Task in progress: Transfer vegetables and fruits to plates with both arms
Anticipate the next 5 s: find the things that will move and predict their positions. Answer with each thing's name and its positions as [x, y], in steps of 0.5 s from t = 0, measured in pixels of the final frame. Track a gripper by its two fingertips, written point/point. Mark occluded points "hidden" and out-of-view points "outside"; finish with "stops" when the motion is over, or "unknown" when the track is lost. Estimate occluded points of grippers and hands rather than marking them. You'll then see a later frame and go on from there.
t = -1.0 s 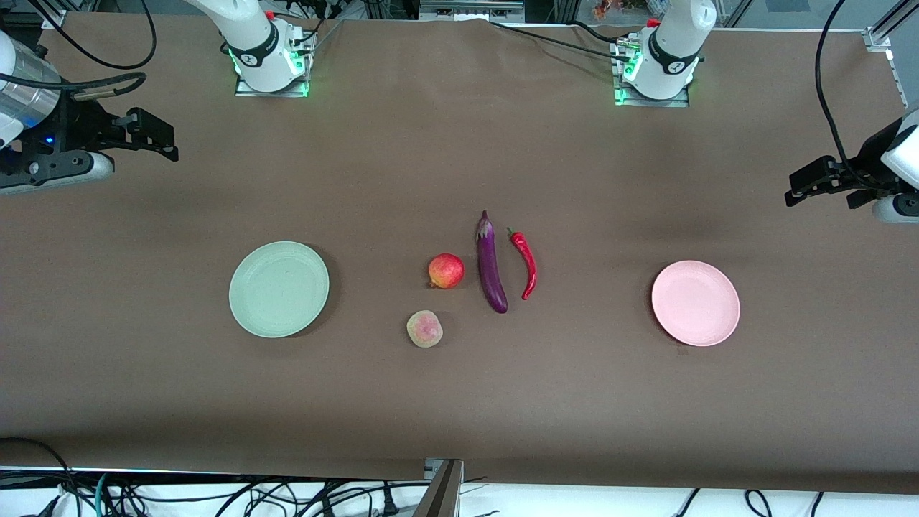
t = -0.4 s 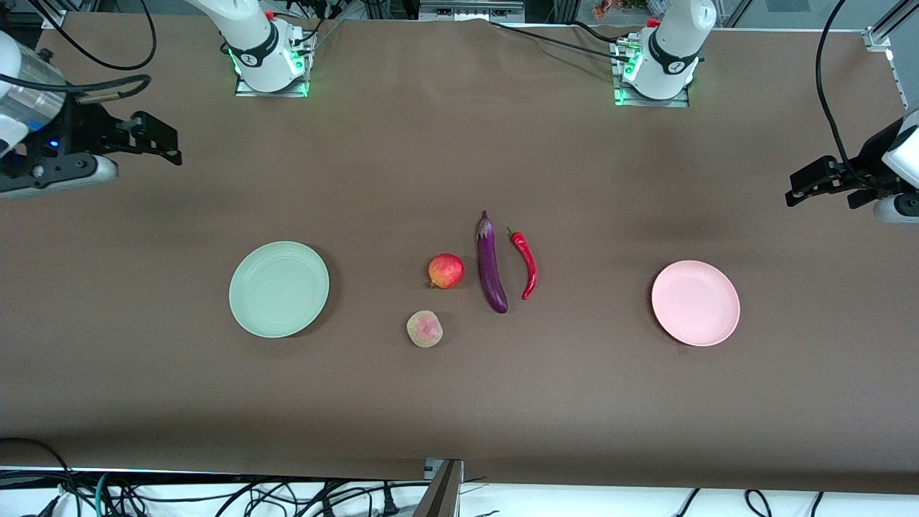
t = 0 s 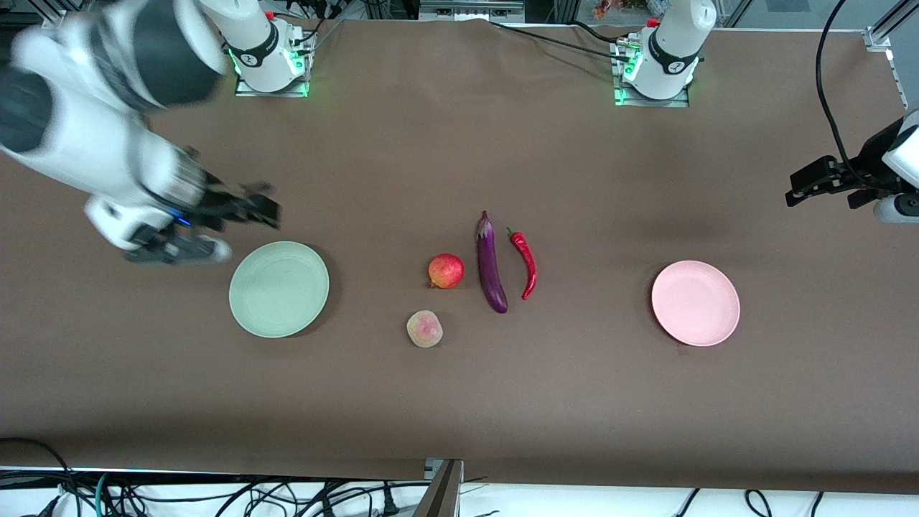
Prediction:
red pomegranate: [447, 270] [447, 270] [447, 270] [449, 272] [447, 273] [353, 276] [253, 284] [247, 303] hidden [247, 303] [248, 303]
red chili pepper: [527, 263] [527, 263] [527, 263] [527, 263] [527, 263] [527, 263] [527, 263] [527, 263] [527, 263] [584, 271] [699, 285]
robot's left gripper: [789, 200]/[846, 202] [789, 200]/[846, 202] [788, 201]/[845, 202] [786, 202]/[842, 203] [779, 204]/[834, 205] [684, 221]/[730, 224] [568, 250]/[608, 249] [515, 252]/[546, 250] [523, 266]/[533, 265] [582, 275]/[588, 274] [702, 290]/[708, 290]
robot's right gripper: [219, 224]/[270, 221] [380, 263]/[418, 279] [420, 267]/[451, 288] [432, 269]/[460, 291] [437, 271]/[460, 288] [322, 273]/[355, 284] [233, 289]/[267, 295] [227, 295]/[268, 303] [284, 299]/[321, 313] [392, 313]/[420, 338] [407, 321]/[432, 346]

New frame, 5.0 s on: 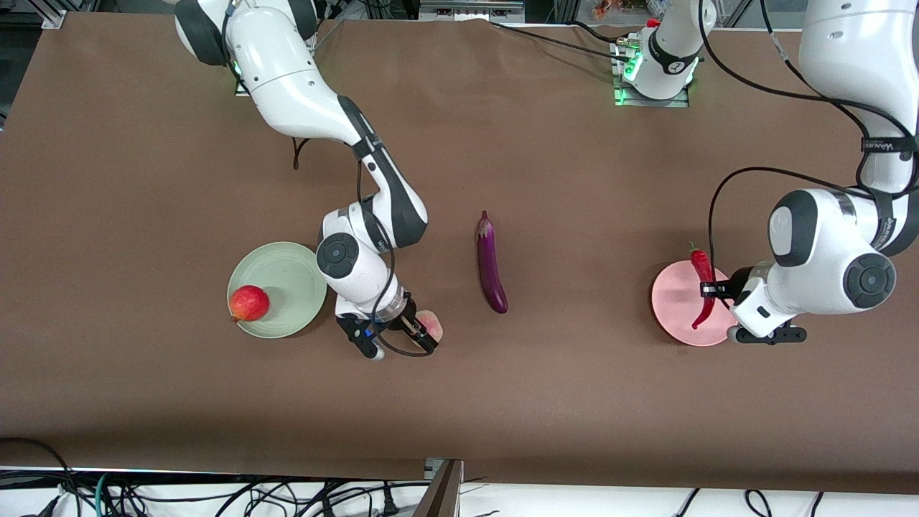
pale pink peach: [424, 329] [424, 326] [361, 310] [270, 287] [292, 279] stops
red chili pepper: [705, 286] [706, 301] [717, 303] stops
purple eggplant: [490, 264] [490, 264] [490, 264] [490, 264] [490, 264] [491, 264] [528, 269] [641, 267] [697, 270] [694, 279] [682, 284]
robot's left gripper: [703, 291]/[709, 291] [707, 302]/[717, 302] [697, 305]/[736, 305] [576, 252]/[618, 251] [474, 255]/[511, 251] [474, 268]/[496, 264] [511, 276]/[526, 271] [630, 272]/[646, 270] [701, 276]/[717, 276] [687, 283]/[715, 282] [733, 278]/[780, 274]
robot's right gripper: [408, 321]/[432, 346] [414, 321]/[435, 342] [323, 306]/[355, 320] [258, 284]/[288, 294] [260, 284]/[295, 296] [185, 246]/[233, 255] [131, 180]/[183, 184] [127, 192]/[180, 195] [132, 198]/[186, 200] stops

